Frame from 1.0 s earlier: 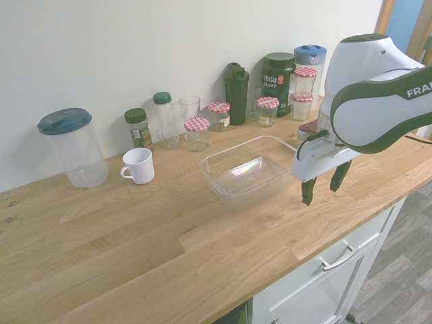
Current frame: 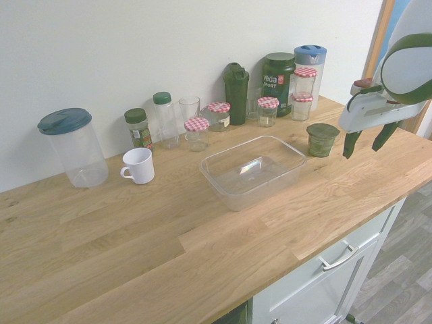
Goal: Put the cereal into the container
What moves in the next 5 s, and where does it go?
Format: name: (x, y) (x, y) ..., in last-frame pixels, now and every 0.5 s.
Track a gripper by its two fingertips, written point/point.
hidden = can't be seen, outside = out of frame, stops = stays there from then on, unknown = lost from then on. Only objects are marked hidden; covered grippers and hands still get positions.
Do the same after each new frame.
green cereal cup: (322, 140) (322, 140) (322, 140) (322, 140) (322, 139) (320, 138) (318, 126) (300, 117) (273, 135) (269, 159) (266, 166)
robot gripper: (347, 158)/(375, 150) (335, 160)/(360, 154) (321, 159)/(346, 155) (315, 156)/(339, 152) (310, 152)/(334, 148) (308, 149)/(331, 146) (306, 136)/(330, 133) (287, 129)/(312, 124) (261, 148)/(286, 140) (259, 171)/(283, 163) (256, 177)/(279, 169)

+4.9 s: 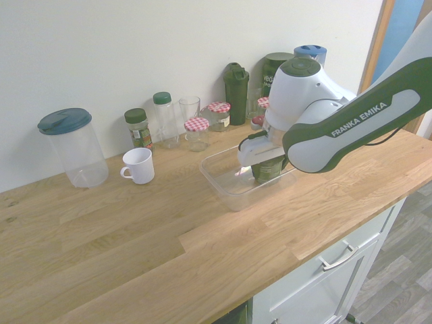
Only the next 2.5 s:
robot gripper: (257, 178)/(280, 169) (253, 176)/(277, 169) (253, 177)/(280, 170) (258, 173)/(286, 166) (272, 157)/(301, 149) (284, 142)/(313, 134)

